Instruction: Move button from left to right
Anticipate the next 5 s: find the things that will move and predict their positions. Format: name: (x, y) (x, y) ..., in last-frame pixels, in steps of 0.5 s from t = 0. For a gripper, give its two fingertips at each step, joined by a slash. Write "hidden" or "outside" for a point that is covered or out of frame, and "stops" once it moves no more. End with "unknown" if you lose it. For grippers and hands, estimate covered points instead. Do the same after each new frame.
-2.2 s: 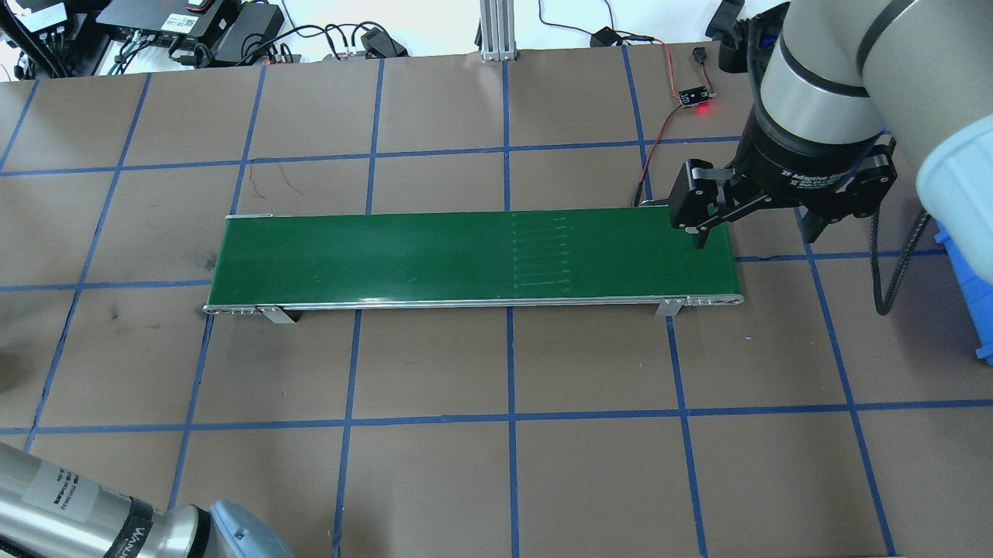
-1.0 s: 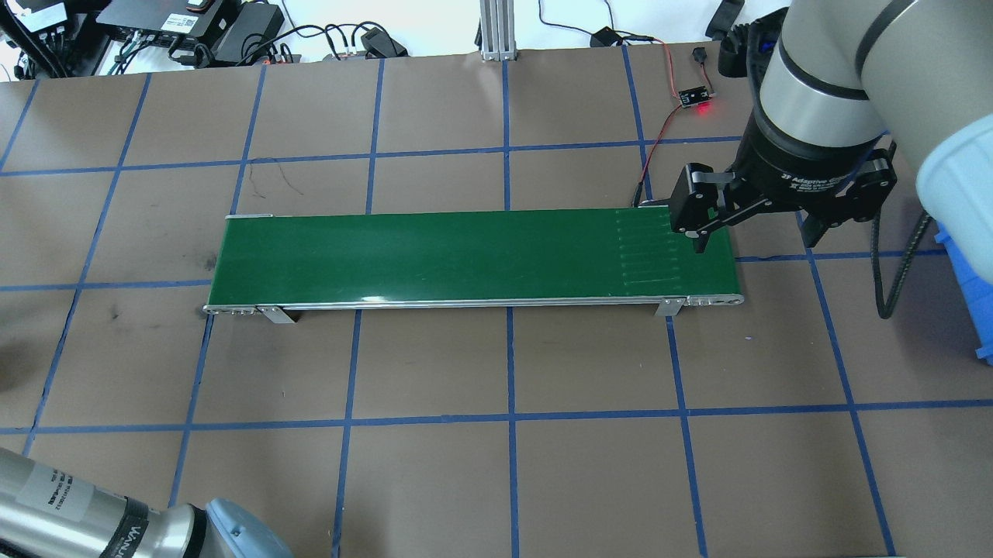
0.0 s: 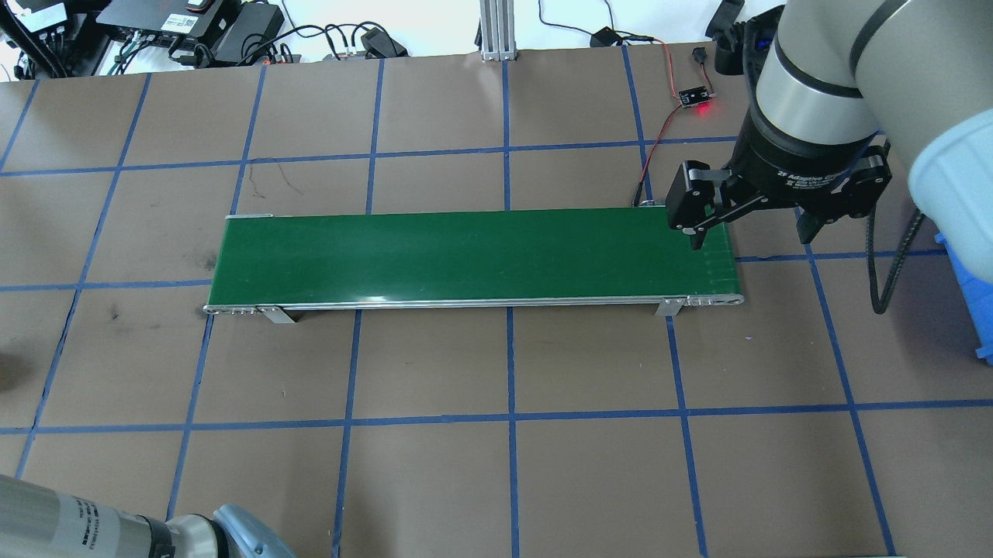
green push button with white and orange body: hidden hidden (189, 186) (246, 210) (270, 231) (276, 242) (279, 250) (281, 253) (296, 253) (319, 253) (369, 251)
robot's left gripper: outside (13, 193)/(13, 193) (216, 196)/(216, 196) (265, 223)/(265, 223) (273, 234)/(273, 234) (278, 248)/(278, 248) (279, 253)/(279, 253) (274, 275)/(285, 234) (255, 281)/(274, 229) (237, 275)/(264, 225) (185, 233)/(242, 198)
robot's right gripper: (698, 240)/(800, 235) (698, 241)/(799, 235) (697, 242)/(798, 237) (682, 246)/(778, 246) (655, 224)/(738, 225) (641, 213)/(717, 209) (641, 229)/(706, 212) (622, 237)/(690, 226) (624, 227)/(692, 222) (624, 226)/(692, 222) (602, 239)/(665, 237)

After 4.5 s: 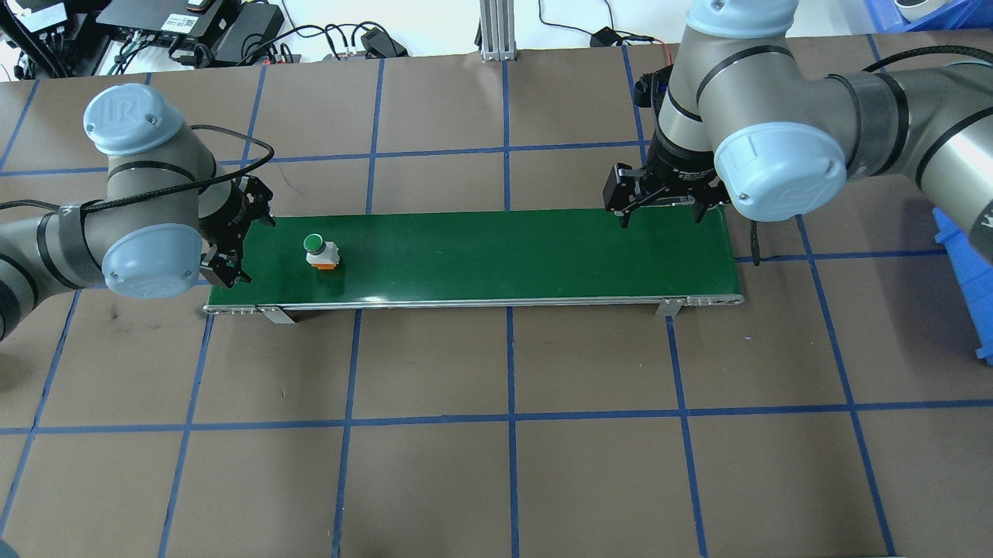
green push button with white and orange body: (321, 253) (373, 251) (420, 251) (448, 250) (497, 248) (536, 248) (581, 233) (643, 213) (812, 194) (917, 192) hidden
robot's left gripper: (234, 274)/(262, 224) (182, 229)/(241, 195) (177, 131)/(259, 116) (229, 107)/(316, 101) (261, 112)/(346, 104) (297, 116)/(381, 108) (307, 116)/(390, 107) (302, 115)/(386, 106) stops
robot's right gripper: (624, 227)/(691, 223) (601, 238)/(664, 238) (587, 228)/(649, 241) (581, 228)/(643, 243) (533, 234)/(595, 247) (526, 244)/(560, 249) (568, 261)/(568, 261) (633, 223)/(633, 223) (813, 204)/(813, 204) outside outside

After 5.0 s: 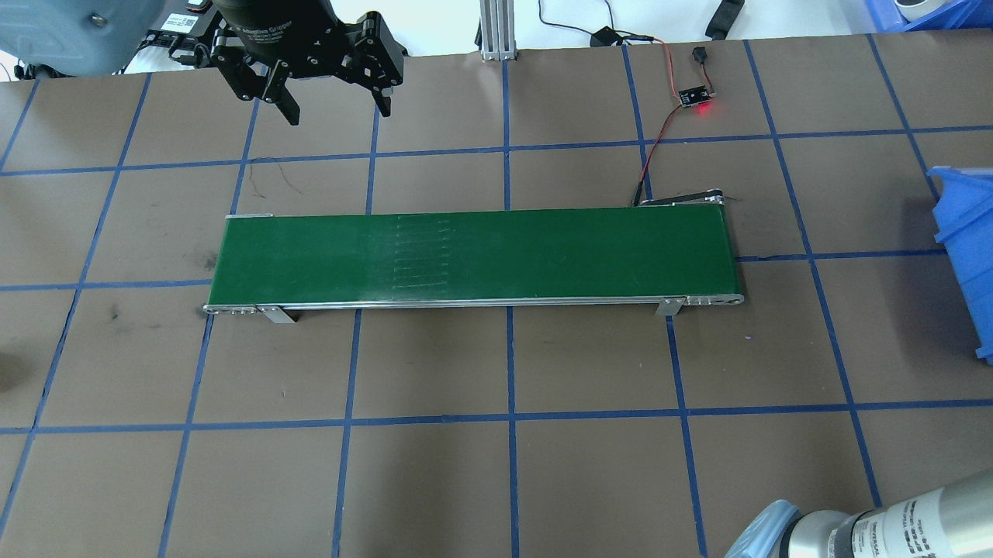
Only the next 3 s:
robot's right gripper: outside outside outside outside outside (857, 119)/(925, 71) (680, 145)/(765, 120)

